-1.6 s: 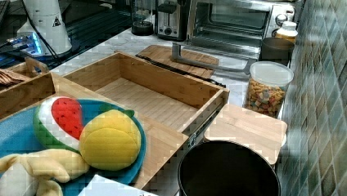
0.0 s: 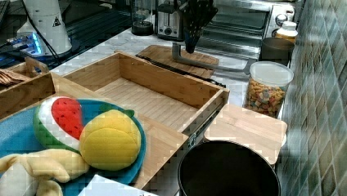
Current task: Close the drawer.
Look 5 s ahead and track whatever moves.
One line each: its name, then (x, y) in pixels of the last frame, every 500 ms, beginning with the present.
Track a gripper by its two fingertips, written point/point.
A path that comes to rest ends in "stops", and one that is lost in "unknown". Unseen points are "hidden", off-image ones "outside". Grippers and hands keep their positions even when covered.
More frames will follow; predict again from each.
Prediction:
wooden drawer with black handle: (146, 93) (146, 93) (146, 93) (146, 94) (145, 94) (138, 98) (130, 101) (119, 110) (111, 116) stops
robot gripper: (189, 52)/(191, 53) (187, 61)/(190, 61) (185, 69)/(188, 70) (184, 73)/(187, 74) (182, 74)/(185, 75) (173, 80)/(176, 81) (164, 86)/(167, 87) (144, 99)/(148, 100) (129, 109)/(132, 110) stops

